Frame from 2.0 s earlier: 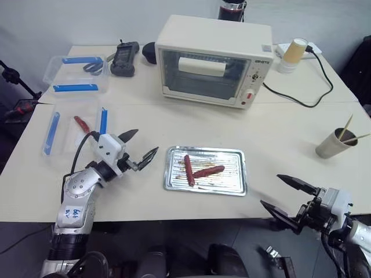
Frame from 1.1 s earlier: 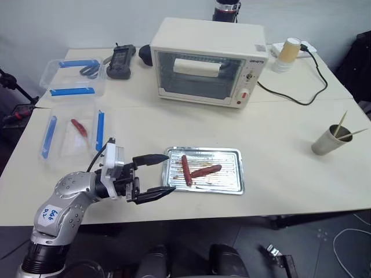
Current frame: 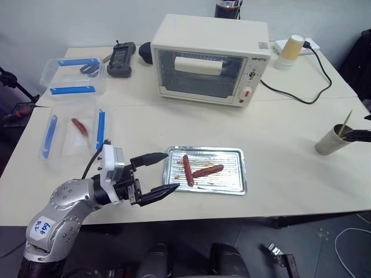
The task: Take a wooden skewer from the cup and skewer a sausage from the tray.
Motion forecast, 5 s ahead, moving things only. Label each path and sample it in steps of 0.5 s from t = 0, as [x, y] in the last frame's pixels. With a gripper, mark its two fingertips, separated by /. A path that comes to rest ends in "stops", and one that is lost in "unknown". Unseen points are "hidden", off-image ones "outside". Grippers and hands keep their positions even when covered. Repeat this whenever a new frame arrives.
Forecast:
wooden skewer: [341, 131] [341, 131] [341, 127] [340, 113] [307, 87] [250, 84] [233, 92] [233, 91] [232, 75] [158, 135] [134, 161]
beige metal cup: [336, 140] [336, 140] [337, 140] [340, 140] [344, 142] [346, 144] [346, 144] [346, 144] [346, 144] [342, 142] [340, 141]
left gripper: [169, 155]/[180, 184] [168, 152]/[180, 181] [168, 150]/[181, 178] [169, 145]/[182, 173] [183, 123]/[200, 150] [210, 90]/[232, 116] [220, 77]/[245, 101] [233, 86]/[235, 89] [222, 82]/[224, 85] [155, 135]/[156, 138] [130, 160]/[131, 163]
right gripper: [363, 118]/[341, 137] [332, 116]/[330, 118] [332, 112]/[330, 114] [340, 95]/[338, 97] [316, 59]/[314, 62] [267, 51]/[265, 54] [252, 59]/[249, 63] [250, 60]/[248, 64] [267, 60]/[262, 71] [275, 145]/[270, 167] [237, 151]/[237, 177]

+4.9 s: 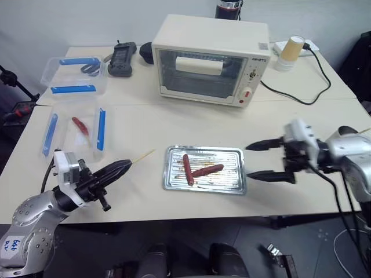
wooden skewer: [134, 161] [130, 159] [133, 159] [135, 159] [145, 165] [164, 175] [172, 179] [173, 180] [176, 181] [178, 180] [182, 179]
left gripper: [130, 161]/[132, 164] [127, 158]/[128, 161] [129, 159]/[131, 161] [132, 159]/[133, 161] [141, 164]/[142, 167] [157, 175]/[157, 178] [163, 179]/[163, 182] [165, 181]/[165, 184] [166, 181]/[166, 184] [169, 180]/[169, 183] [174, 179]/[174, 182]
right gripper: [245, 148]/[246, 175] [203, 162]/[202, 186] [198, 166]/[198, 181] [196, 169]/[196, 178] [197, 170]/[196, 178] [196, 169]/[196, 176] [196, 168]/[196, 175] [196, 169]/[196, 176] [196, 170]/[196, 177] [196, 171]/[196, 178] [198, 172]/[198, 179]

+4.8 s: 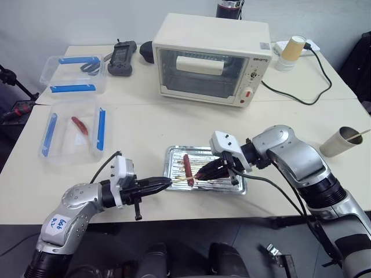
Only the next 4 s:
wooden skewer: [180, 180] [186, 178] [191, 176] [189, 174] [162, 160] [75, 120] [61, 118] [74, 129] [80, 136]
red sausage: [211, 173] [213, 173] [215, 173] [211, 171] [183, 152] [85, 100] [65, 103] [80, 115] [89, 121]
beige metal cup: [340, 141] [340, 141] [340, 141] [340, 141] [342, 143] [346, 146] stops
left gripper: [172, 180]/[172, 183] [177, 177]/[177, 180] [183, 175]/[183, 178] [180, 172]/[180, 175] [152, 161]/[153, 164] [71, 127]/[73, 128] [59, 124]/[62, 124] [91, 139]/[101, 148] [112, 149]/[128, 165]
right gripper: [198, 172]/[198, 179] [200, 171]/[199, 178] [202, 171]/[201, 178] [207, 166]/[210, 182] [224, 152]/[229, 182] [253, 118]/[241, 148] [250, 110]/[233, 145] [245, 129]/[235, 165] [243, 142]/[237, 179]

